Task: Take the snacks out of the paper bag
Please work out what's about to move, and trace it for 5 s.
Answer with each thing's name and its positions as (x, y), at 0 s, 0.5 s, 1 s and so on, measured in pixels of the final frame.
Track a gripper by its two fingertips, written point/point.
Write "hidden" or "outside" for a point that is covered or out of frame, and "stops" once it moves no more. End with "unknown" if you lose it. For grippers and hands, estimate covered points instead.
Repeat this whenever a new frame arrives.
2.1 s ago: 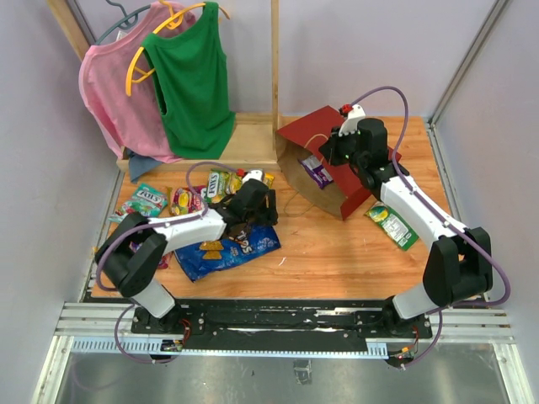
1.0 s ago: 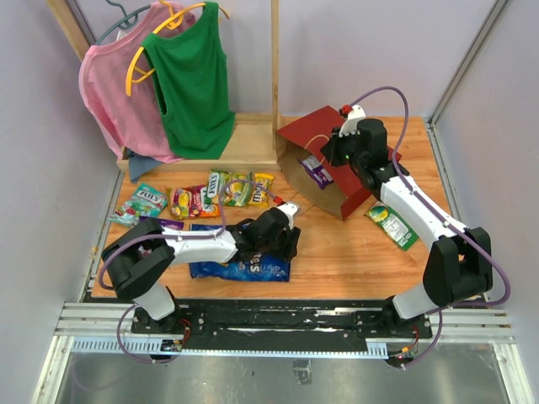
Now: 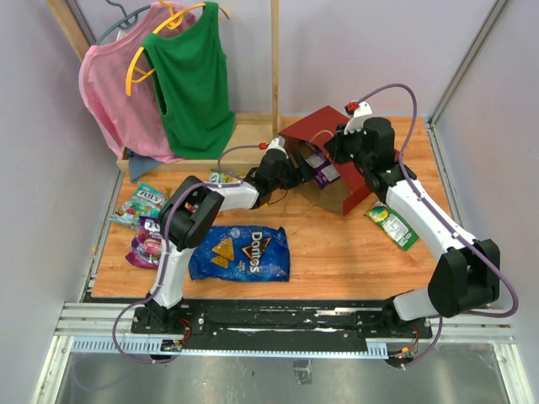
purple Fox's candy packet: (323, 167) (323, 167) (323, 168) (317, 174) (291, 177) (266, 175) (291, 214) (307, 232) (309, 236) (311, 241) (313, 243)
robot's left gripper: (302, 178)/(317, 172) (304, 179)/(316, 173) (310, 179)/(313, 177) (304, 183)/(304, 183) (291, 176)/(291, 176) (267, 167)/(267, 167) (290, 218)/(290, 218) (311, 235)/(311, 235) (295, 221)/(295, 221) (320, 254)/(320, 254) (325, 231)/(345, 250)

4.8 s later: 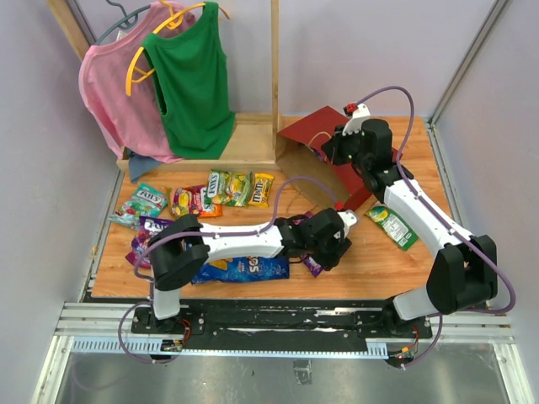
red paper bag: (336, 161) (336, 160) (336, 160) (340, 159) (344, 160) (347, 163) stops
robot's left gripper: (326, 251)/(338, 264) (288, 195)/(305, 198) (309, 182)/(315, 178) (315, 159)/(322, 154) (315, 161)/(324, 156) (321, 177)/(329, 171) (337, 171)/(344, 164) (337, 168)/(346, 161) (331, 166)/(340, 158) (332, 158)/(332, 158) (307, 154)/(307, 154)

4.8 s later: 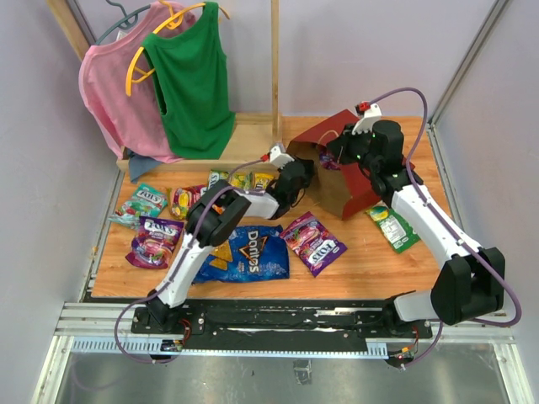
red paper bag: (348, 163) (348, 163) (348, 163) (347, 162) (346, 161) (346, 160) (348, 163) (347, 163) (326, 157) (325, 152) (347, 146)
purple Fox's candy packet: (333, 157) (333, 157) (333, 157) hidden hidden hidden (325, 162) (302, 167) (262, 167) (245, 167) (246, 169)
robot's left gripper: (312, 160)/(312, 160) (311, 152)/(322, 147) (318, 170)/(330, 164) (322, 167)/(333, 162) (322, 165)/(332, 160) (326, 161)/(327, 160) (311, 168)/(311, 168) (300, 157)/(300, 157) (253, 143)/(253, 143) (234, 152)/(234, 152) (239, 154)/(239, 154)
robot's right gripper: (327, 144)/(328, 144) (327, 144)/(328, 144) (327, 145)/(328, 145) (327, 145)/(328, 145) (327, 145)/(328, 145) (327, 145)/(328, 145) (329, 145)/(330, 145) (329, 143)/(329, 143) (323, 108)/(324, 108) (354, 98)/(355, 98) (395, 126)/(395, 126)

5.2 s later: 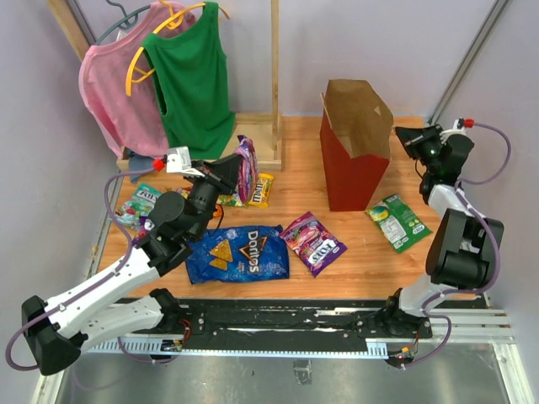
red paper bag: (355, 144) (366, 151) (373, 149) (365, 143) (356, 140) (355, 140) (355, 140) (355, 140) (353, 134) (348, 118) (347, 112)
purple Fox's candy packet: (247, 169) (247, 170) (248, 171) (247, 172) (244, 173) (244, 172) (250, 172) (249, 173) (248, 173) (253, 173) (294, 176)
robot's left gripper: (240, 154)/(240, 154) (240, 155)/(240, 155) (240, 156)/(240, 156) (241, 157)/(241, 157) (237, 157)/(237, 157) (234, 156)/(234, 156) (243, 158)/(243, 158) (242, 158)/(242, 158) (241, 159)/(241, 159) (243, 157)/(243, 157) (293, 165)/(293, 165)
robot's right gripper: (397, 129)/(397, 129) (424, 142)/(424, 142) (426, 170)/(426, 171) (425, 159)/(425, 160) (392, 139)/(393, 143) (391, 139)/(397, 166) (337, 188)/(360, 204) (360, 207)/(361, 207) (348, 178)/(348, 179) (334, 159)/(334, 159) (344, 160)/(345, 161)

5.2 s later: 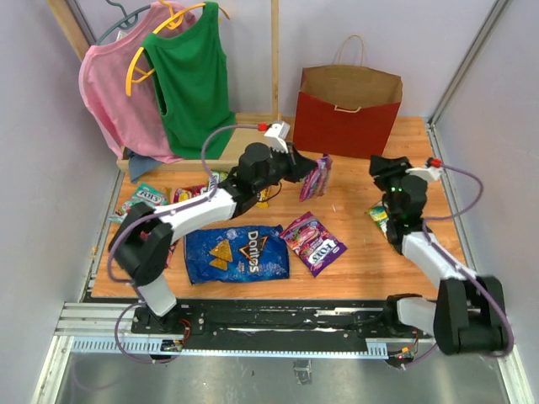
blue Doritos bag: (237, 254) (237, 254) (237, 254) (237, 254) (237, 254) (239, 252) (243, 243) (244, 242) (241, 244) stops
purple Fox's candy packet: (313, 243) (313, 243) (313, 243) (313, 243) (313, 243) (314, 243) (317, 242) (324, 230) (327, 227) stops
purple Fox's candy packet: (316, 178) (335, 177) (333, 178) (330, 183) stops
robot's left gripper: (316, 163)/(316, 163) (333, 162)/(333, 162) (317, 164)/(318, 164) (276, 162)/(301, 163) (228, 222)/(253, 220) (225, 247)/(248, 243) (238, 231)/(261, 227) (231, 227)/(253, 220) (220, 237)/(243, 228) (192, 179)/(216, 171) (173, 185)/(198, 175)
robot's right gripper: (372, 155)/(378, 162) (386, 159)/(402, 171) (382, 161)/(400, 173) (368, 162)/(390, 172) (307, 169)/(328, 166) (295, 220)/(303, 216) (303, 235)/(311, 234) (312, 218)/(319, 218) (305, 214)/(327, 211) (319, 182)/(348, 183) (337, 191)/(366, 194)

